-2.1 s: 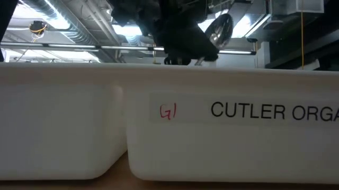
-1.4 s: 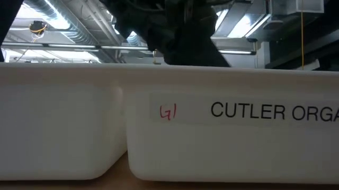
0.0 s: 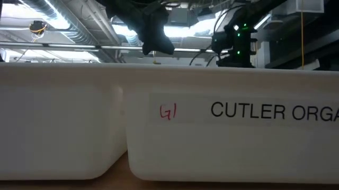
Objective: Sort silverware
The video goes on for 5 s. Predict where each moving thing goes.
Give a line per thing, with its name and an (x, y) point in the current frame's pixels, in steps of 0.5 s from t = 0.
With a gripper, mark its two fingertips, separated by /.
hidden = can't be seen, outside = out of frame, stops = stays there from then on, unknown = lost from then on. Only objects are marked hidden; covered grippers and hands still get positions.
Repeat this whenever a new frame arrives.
right gripper: (225, 94)/(238, 94) (224, 102)/(238, 102) (224, 109)/(237, 109) (225, 111)/(238, 111) (229, 114)/(240, 114) (228, 114)/(239, 114) (226, 115)/(237, 115) (226, 115)/(235, 115) (226, 115)/(235, 115) (223, 113)/(233, 113) (222, 113)/(231, 113)

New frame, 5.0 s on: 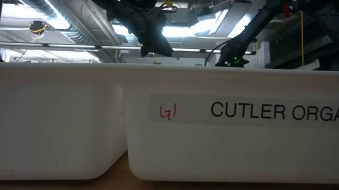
left gripper: (169, 56)/(173, 51) (169, 56)/(173, 51) (169, 56)/(173, 51) (169, 56)/(173, 51) (169, 57)/(173, 51) (169, 57)/(173, 51) (169, 57)/(173, 51) (169, 57)/(172, 52) (168, 54)/(171, 48) (146, 40)/(148, 32) (130, 43)/(133, 35)
right gripper: (222, 113)/(231, 113) (222, 113)/(231, 113) (222, 113)/(231, 113) (220, 111)/(229, 111) (211, 104)/(222, 104) (202, 97)/(215, 97) (194, 91)/(208, 91) (192, 94)/(207, 94) (202, 101)/(216, 101) (204, 106)/(217, 106) (205, 109)/(214, 109)

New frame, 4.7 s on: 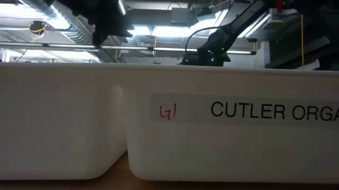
metal table knife: hidden hidden hidden hidden hidden (151, 51) (144, 43) (142, 43) (142, 43) stops
left gripper: (132, 36)/(134, 28) (129, 47)/(132, 40) (129, 47)/(132, 40) (129, 47)/(132, 40) (129, 49)/(132, 42) (132, 43)/(136, 37) (137, 53)/(145, 46) (138, 51)/(146, 44) (139, 51)/(146, 44) (140, 50)/(146, 44) (141, 47)/(145, 45)
right gripper: (204, 108)/(216, 108) (206, 110)/(212, 110) (206, 107)/(210, 107) (204, 101)/(207, 101) (185, 80)/(188, 80) (149, 49)/(153, 51) (140, 38)/(144, 41) (139, 37)/(142, 40) (138, 36)/(141, 39) stops

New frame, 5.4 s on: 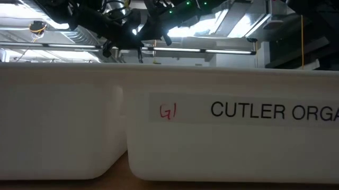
metal table knife: (139, 43) (141, 41) (151, 25) (178, 32) (204, 39) (223, 47) hidden hidden hidden hidden hidden
left gripper: (141, 47)/(144, 45) (145, 47)/(147, 45) (154, 33)/(156, 30) (190, 34)/(193, 31) (226, 36)/(229, 31) (225, 68)/(228, 64) (217, 75)/(220, 68) (148, 51)/(151, 45) outside outside outside
right gripper: (136, 36)/(139, 39) (146, 31)/(149, 38) (186, 20)/(191, 26) (206, 25)/(211, 27) (226, 30)/(232, 28) (229, 36)/(235, 33) (228, 39)/(233, 36) (221, 38)/(226, 34) (213, 23)/(221, 23) (211, 6)/(221, 9) outside

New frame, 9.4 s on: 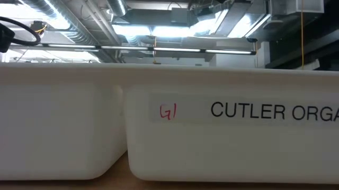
metal spoon: hidden hidden hidden hidden hidden (10, 31) (160, 25) (205, 43) (229, 73) hidden hidden
left gripper: outside outside outside outside outside outside (166, 26)/(170, 21) (203, 50)/(207, 44) (219, 78)/(221, 74) (221, 79)/(217, 72) (186, 60)/(185, 52)
right gripper: (217, 1)/(222, 3) (217, 1)/(222, 3) (217, 1)/(222, 3) (218, 1)/(223, 3) (223, 5)/(229, 7) (235, 21)/(239, 17) (233, 24)/(237, 21) (222, 39)/(227, 36) (213, 63)/(219, 60) (215, 80)/(225, 81) (203, 85)/(216, 88)

